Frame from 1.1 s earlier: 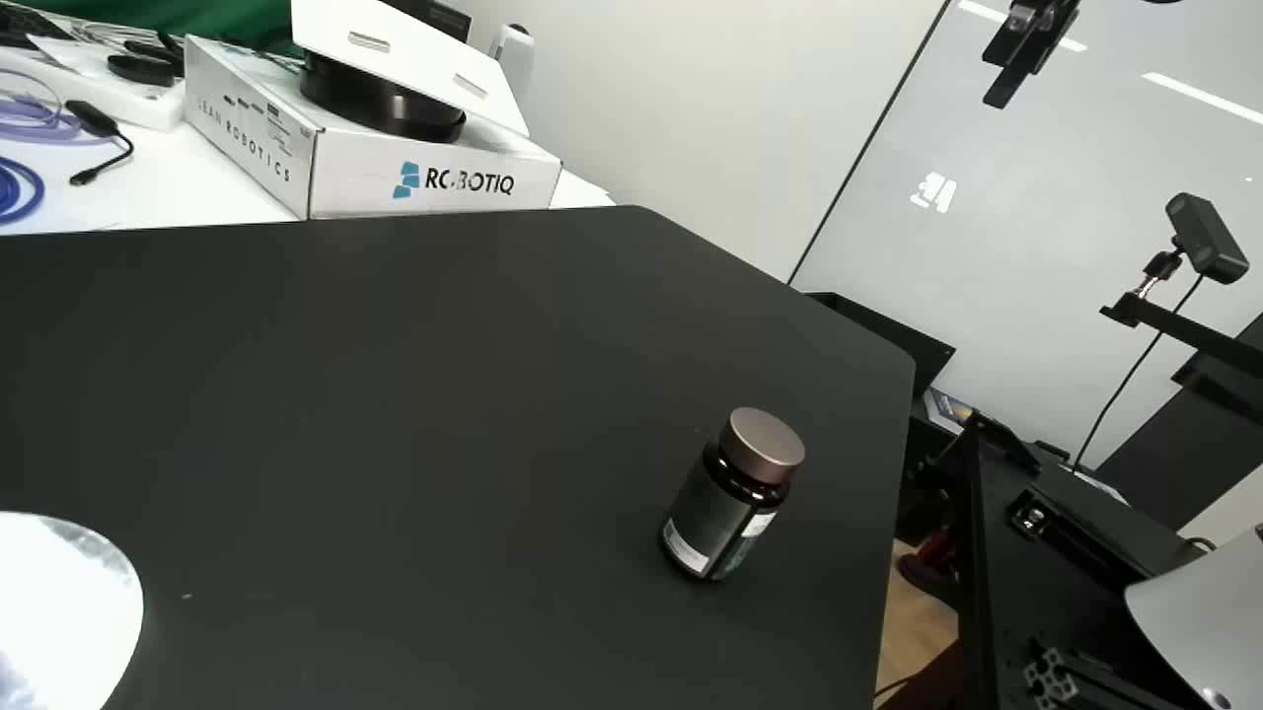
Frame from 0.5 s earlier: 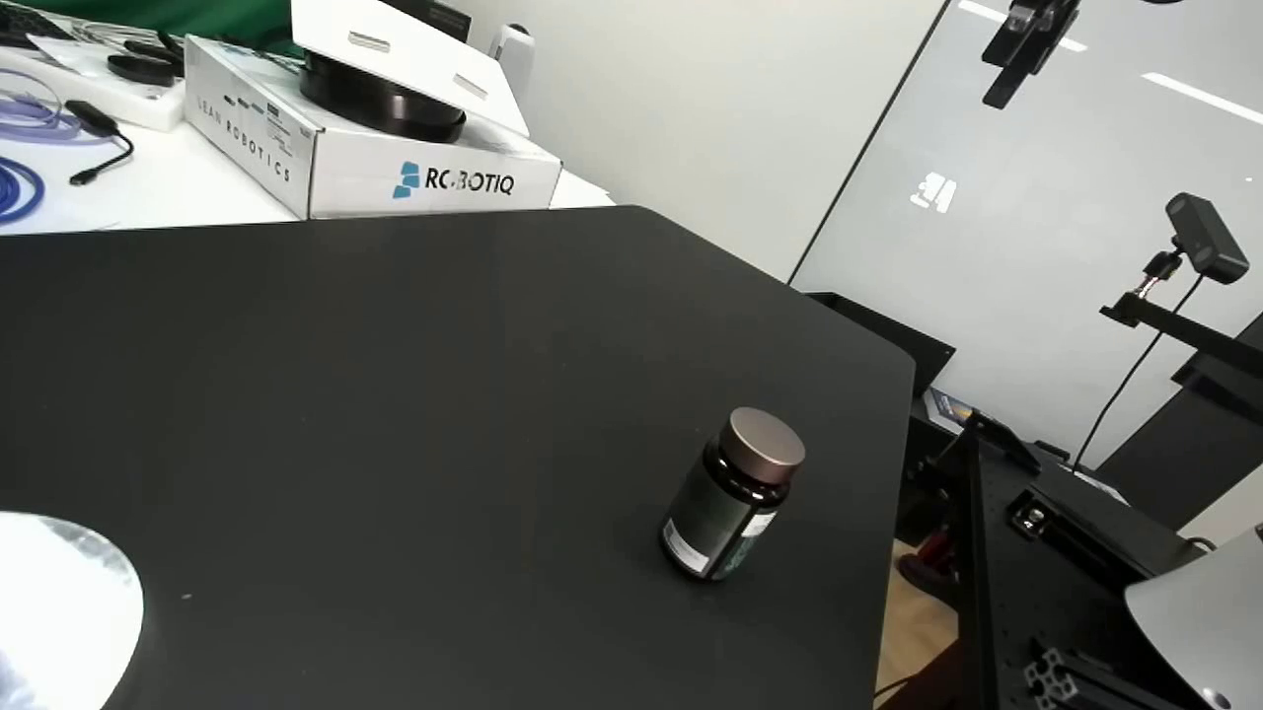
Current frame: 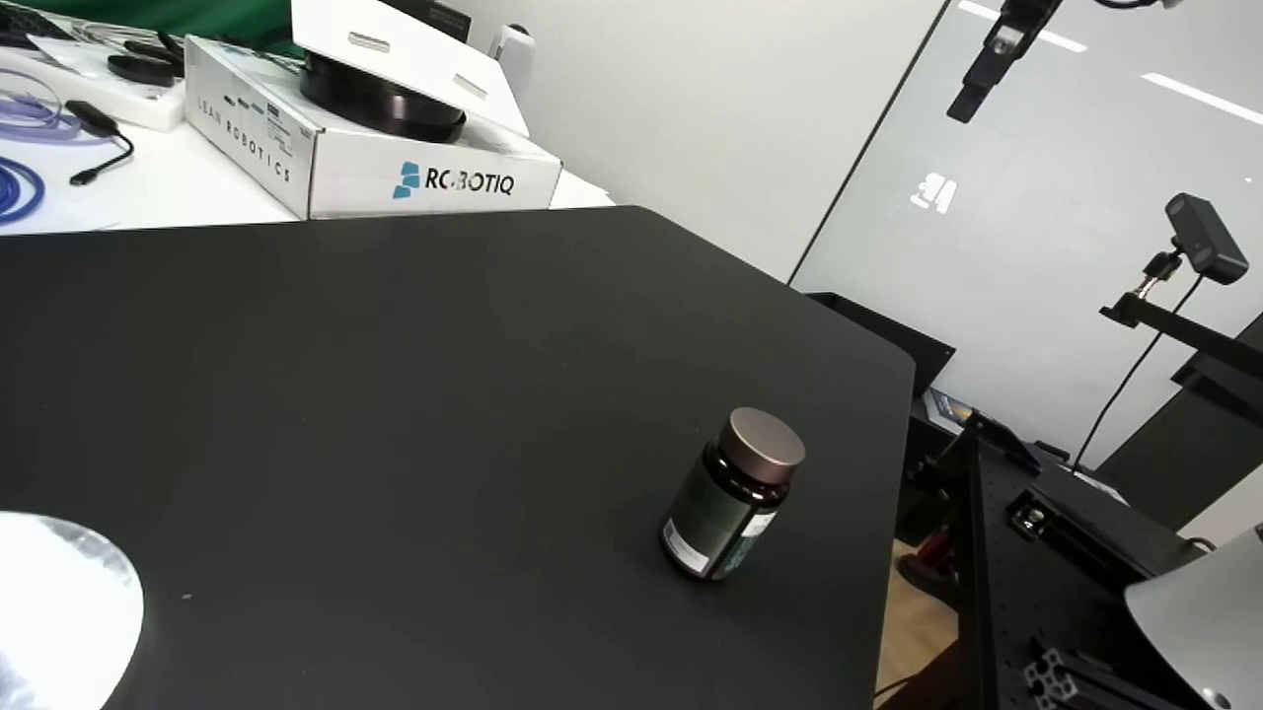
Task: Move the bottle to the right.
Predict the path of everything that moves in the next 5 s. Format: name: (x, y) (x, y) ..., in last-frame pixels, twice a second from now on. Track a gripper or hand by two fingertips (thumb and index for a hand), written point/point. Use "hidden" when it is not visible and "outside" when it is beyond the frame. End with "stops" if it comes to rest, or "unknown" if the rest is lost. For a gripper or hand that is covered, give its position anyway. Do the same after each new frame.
dark pill bottle with bronze cap: (732, 495) (732, 495) (732, 495) (732, 495) (732, 495) (732, 495) (732, 495) (732, 495) (734, 494) (740, 493) (761, 479)
gripper: (955, 116)/(972, 89) (959, 237)/(1023, 262) (914, 264)/(1009, 319) (910, 280)/(1010, 338) (846, 277)/(921, 339) (784, 340)/(853, 413) (744, 376)/(814, 457) (726, 391)/(793, 475) (725, 404)/(788, 484) (730, 419)/(770, 472) (746, 413)/(806, 456)

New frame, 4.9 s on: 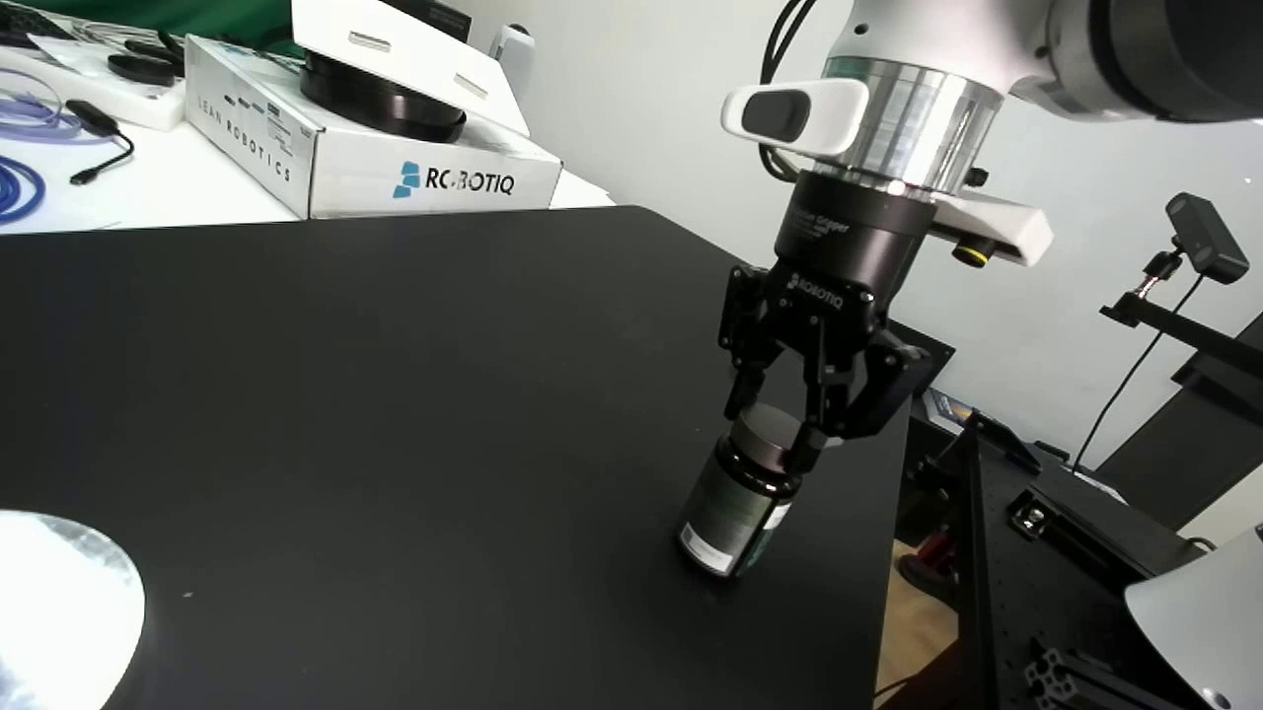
dark pill bottle with bronze cap: (744, 491) (806, 441) (849, 395) (851, 382) (834, 332) (813, 280) (783, 241) (764, 244) (762, 271) (758, 294) (757, 301)
human hand: outside outside outside outside outside outside (1250, 427)/(1242, 448) (1214, 435)/(1207, 462) (1185, 450)/(1185, 476) (1180, 459)/(1179, 486) (1223, 442)/(1222, 465)
gripper: (736, 418)/(789, 467) (789, 377)/(862, 406) (831, 327)/(907, 344) (835, 332)/(911, 348) (825, 303)/(894, 317) (806, 223)/(858, 233) (777, 191)/(822, 204) (762, 198)/(801, 217) (760, 237)/(797, 254) (753, 261)/(788, 277) (749, 261)/(790, 279)

